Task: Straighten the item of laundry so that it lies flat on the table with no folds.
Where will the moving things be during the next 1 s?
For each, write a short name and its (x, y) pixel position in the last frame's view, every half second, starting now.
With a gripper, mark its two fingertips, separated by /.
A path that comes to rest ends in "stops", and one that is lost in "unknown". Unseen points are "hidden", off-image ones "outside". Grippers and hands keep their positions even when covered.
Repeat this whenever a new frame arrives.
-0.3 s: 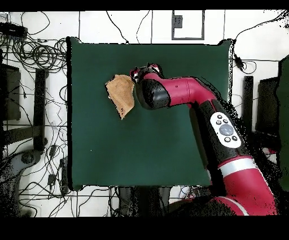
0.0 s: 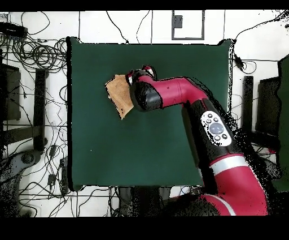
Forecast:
gripper: (132, 71)/(141, 68) (123, 77)/(132, 72) (123, 80)/(131, 75)

